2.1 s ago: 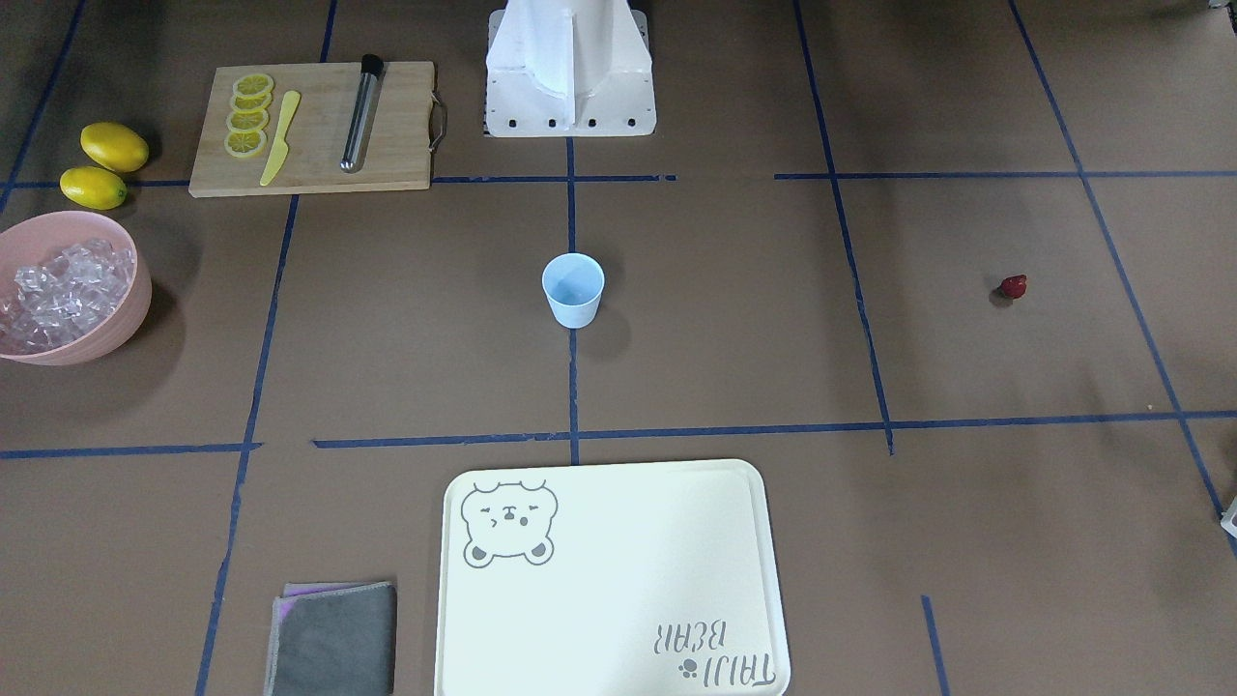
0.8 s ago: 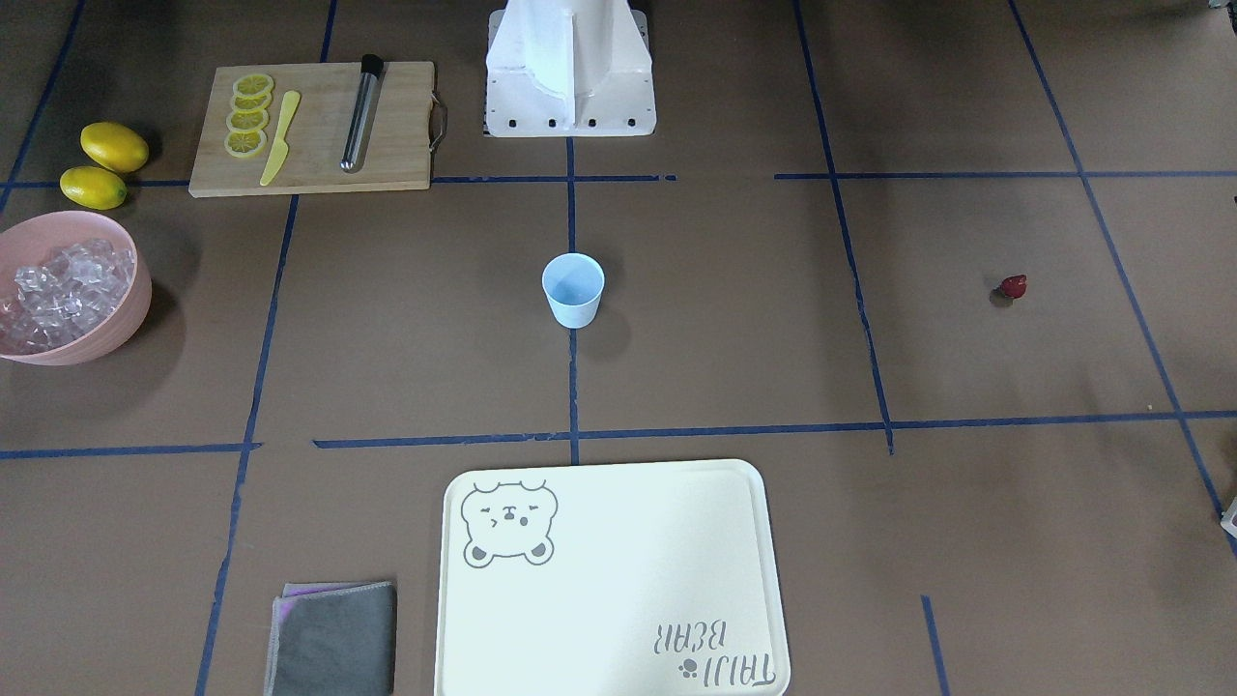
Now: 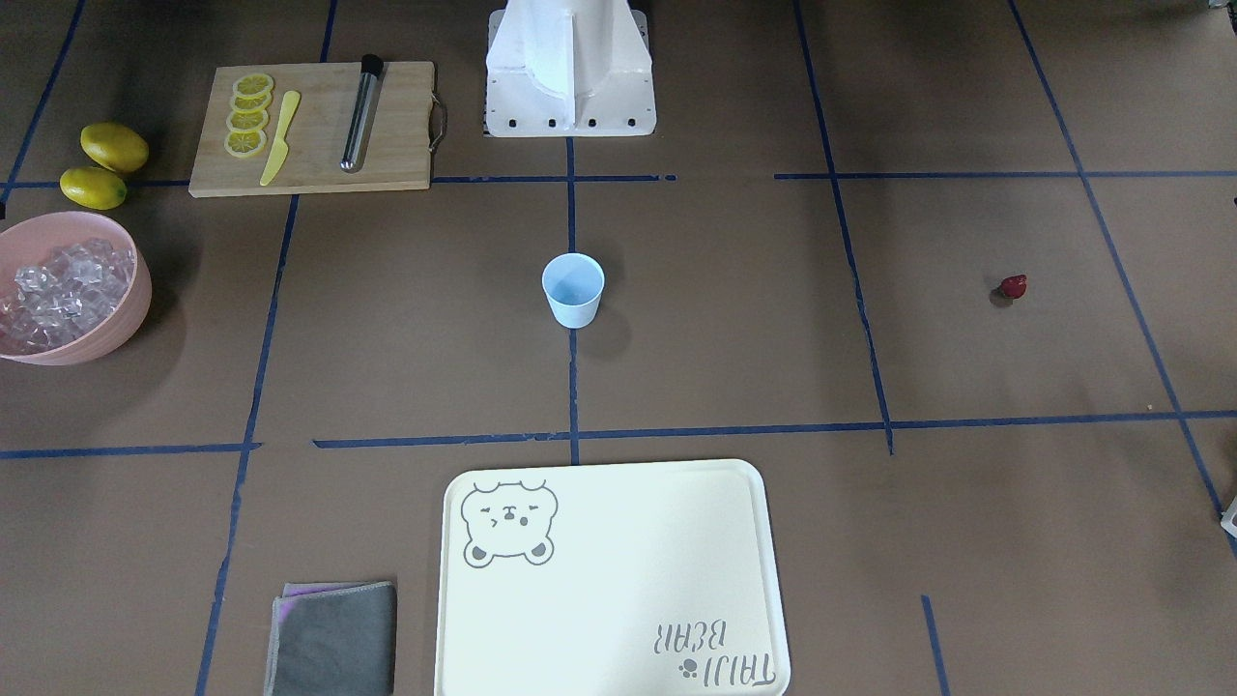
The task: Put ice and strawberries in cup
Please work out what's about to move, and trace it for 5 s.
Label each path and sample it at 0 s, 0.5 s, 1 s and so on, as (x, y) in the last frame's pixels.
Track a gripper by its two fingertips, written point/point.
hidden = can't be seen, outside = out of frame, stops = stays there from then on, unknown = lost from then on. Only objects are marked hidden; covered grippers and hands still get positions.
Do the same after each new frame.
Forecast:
clear ice cube: (33, 280) (33, 280) (33, 280) (33, 280) (33, 280) (33, 280) (45, 275) (75, 263) (106, 251) (290, 252) (459, 264)
robot's left gripper: outside outside outside outside outside outside outside outside outside/(1229, 200) outside/(1223, 196) outside/(1221, 191)
robot's right gripper: (1, 216)/outside (27, 236)/outside (43, 250)/outside (56, 265)/outside (60, 267)/outside (64, 268)/(6, 285) (51, 275)/(30, 281) (21, 258)/(1, 264) (55, 243)/(35, 248) (317, 249)/(300, 252) (519, 262)/(503, 263)

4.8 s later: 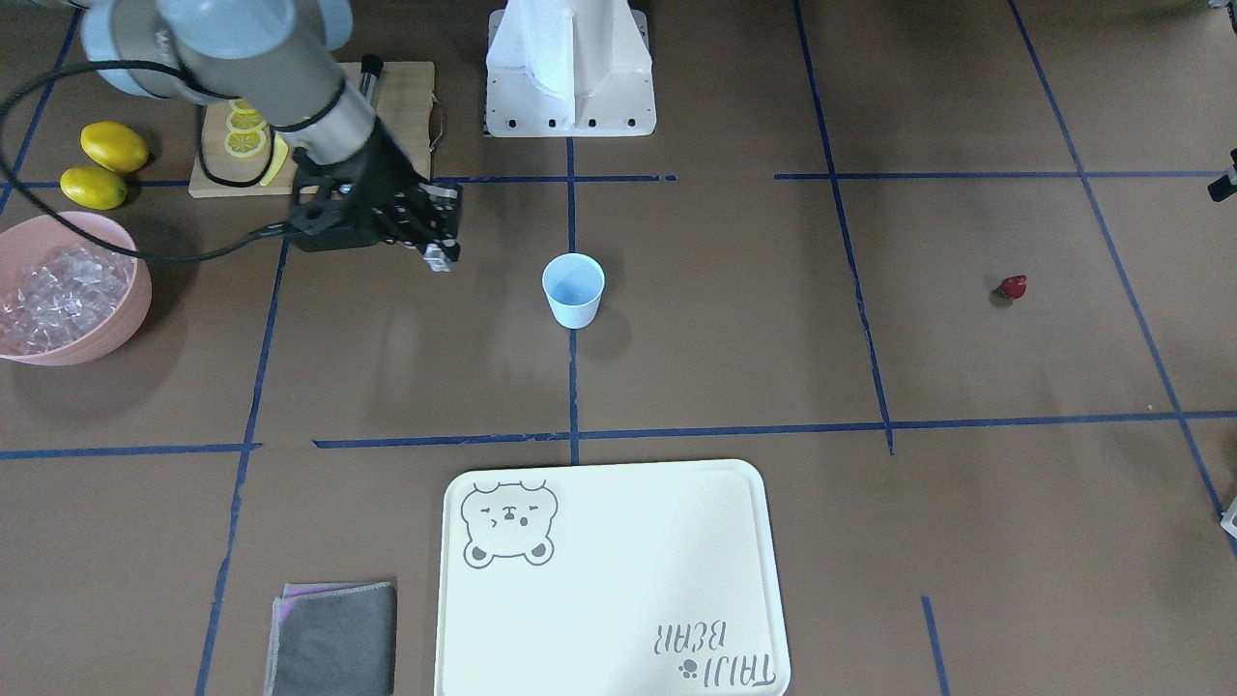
clear ice cube: (439, 257) (481, 271) (524, 285) (567, 299) stops
robot's right gripper: (451, 257)/(434, 258) (551, 269)/(536, 269) (579, 271)/(555, 272) (589, 268)/(540, 269) (425, 261)/(376, 261) (191, 258)/(137, 263) (104, 253)/(46, 263) (94, 266)/(32, 274) (107, 268)/(48, 275) (118, 267)/(60, 275) (115, 270)/(66, 276)

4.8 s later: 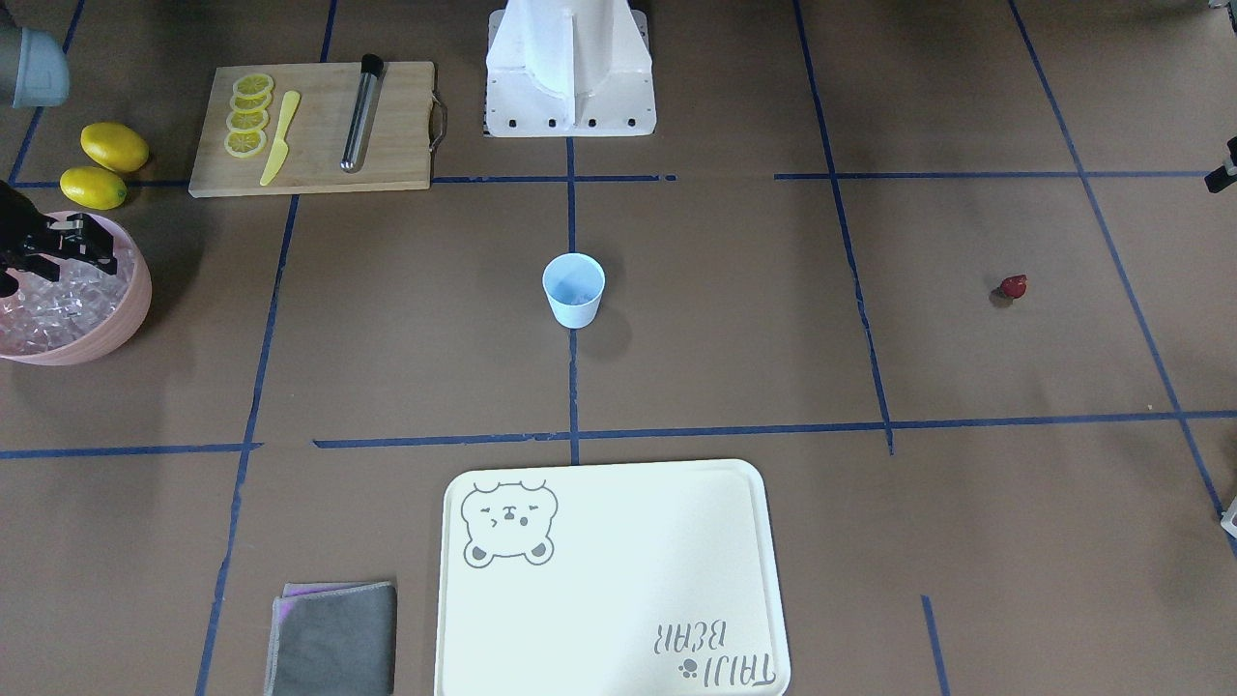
clear ice cube: (83, 273) (82, 271) (82, 270) (159, 268) (322, 265) (484, 263) (579, 265) (574, 275) (573, 284) (573, 293) (574, 300)
robot's right gripper: (115, 269)/(62, 276) (114, 271)/(71, 276) (106, 272)/(84, 275) (93, 247)/(75, 251) (285, 221)/(268, 224) (547, 233)/(530, 233) (602, 276)/(586, 275) (594, 281)/(578, 280) (596, 281)/(555, 278) (518, 257)/(467, 255) (223, 263)/(168, 267)

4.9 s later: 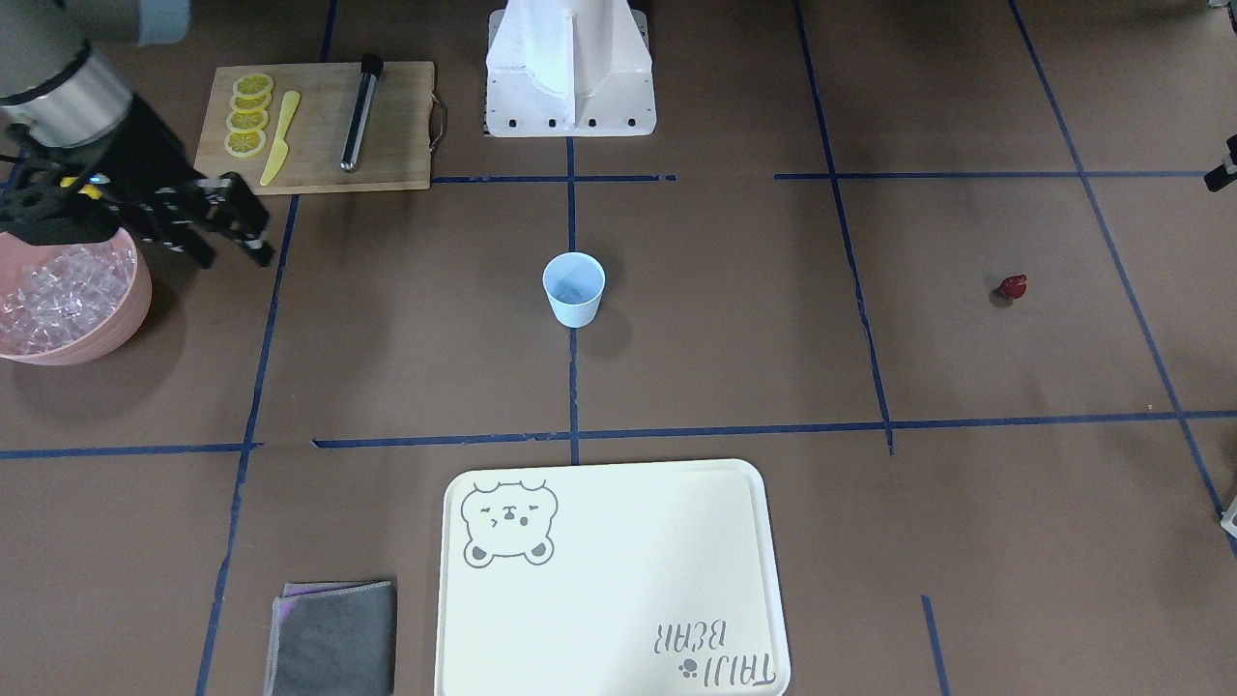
clear ice cube: (64, 305) (64, 305) (64, 305) (64, 305) (64, 305) (64, 305) (64, 305) (104, 298) (176, 284) (248, 270) (354, 263)
robot's right gripper: (282, 262)/(228, 264) (100, 268)/(35, 281) (78, 288)/(11, 309) (95, 295)/(30, 316) (103, 295)/(41, 316) (99, 297)/(45, 315) (89, 299)/(50, 312) (79, 301)/(59, 307) (88, 279)/(68, 285) (223, 273)/(204, 275) (412, 246)/(396, 245)

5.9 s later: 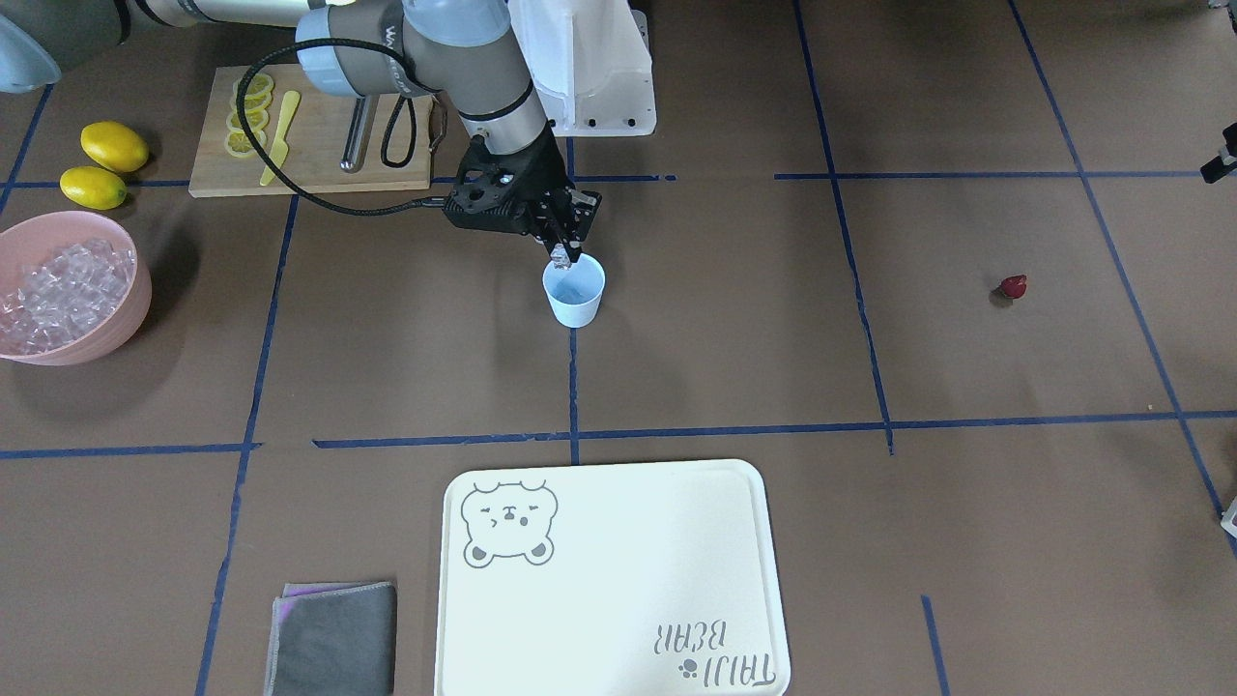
clear ice cube: (560, 255) (576, 266) (578, 276) (578, 287) stops
red strawberry: (1011, 286) (1011, 286) (1011, 286) (1011, 286) (1011, 286) (1011, 286) (1011, 286) (1011, 287) (989, 286) (851, 273) (713, 260)
robot's left gripper: outside/(1214, 175) outside/(1214, 176) outside/(1214, 176) outside/(1201, 182) (1179, 254)/(1116, 243) (1053, 293)/(992, 293) (1040, 294)/(979, 296) (1041, 289)/(991, 293) (1018, 292)/(998, 293) (929, 285)/(910, 286) (674, 249)/(653, 249)
robot's right gripper: (576, 258)/(561, 257) (590, 270)/(573, 268) (604, 268)/(558, 263) (587, 256)/(540, 252) (448, 210)/(384, 204) (330, 208)/(261, 206) (321, 210)/(251, 209) (320, 212)/(250, 211) (317, 211)/(246, 210) (238, 210)/(164, 210) (170, 207)/(93, 210)

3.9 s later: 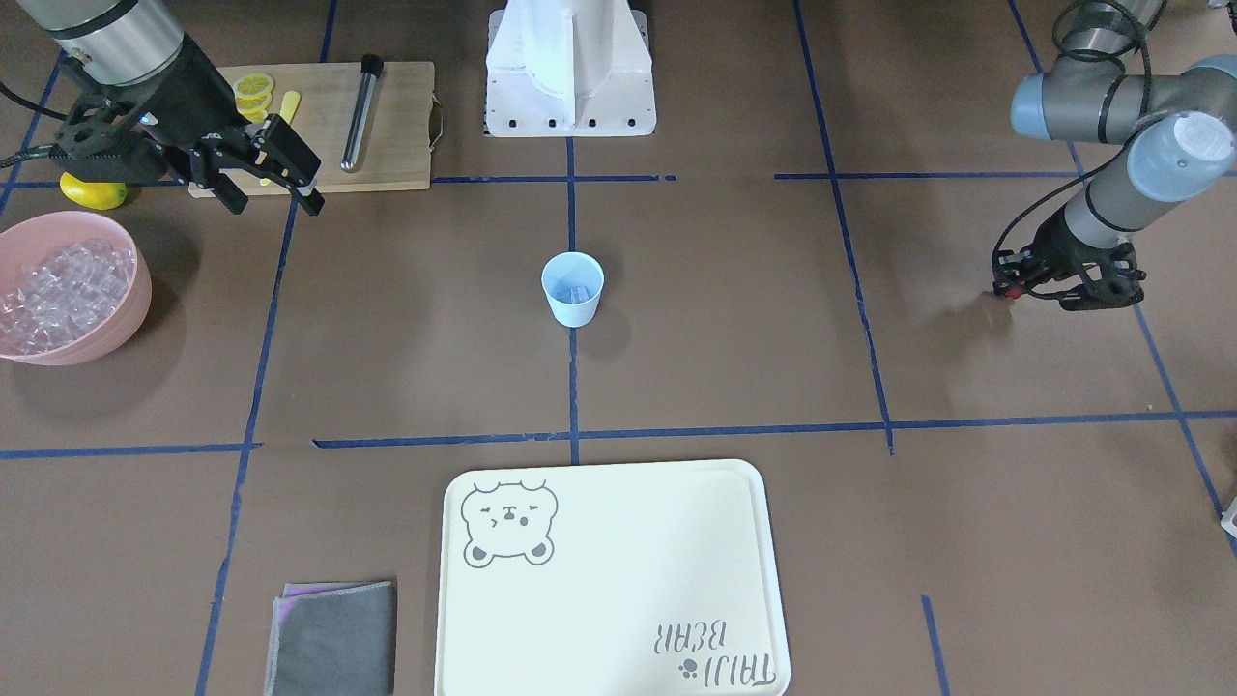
red strawberry: (1011, 288) (873, 275) (735, 262) (597, 249) (578, 255) (573, 288) (573, 301) stops
robot's left gripper: (1022, 292)/(1001, 293) (955, 286)/(936, 287) (710, 253)/(690, 253) (590, 254)/(568, 253) (580, 260)/(558, 259) (586, 270)/(548, 268) (605, 270)/(549, 267) (763, 287)/(707, 280) (1053, 296)/(995, 281) outside/(1234, 235) outside
robot's right gripper: (319, 212)/(248, 210) (257, 210)/(184, 210) (172, 208)/(95, 210) (167, 206)/(90, 209) (167, 204)/(90, 208) (168, 203)/(91, 207) (161, 205)/(84, 208) (36, 217)/outside outside outside outside

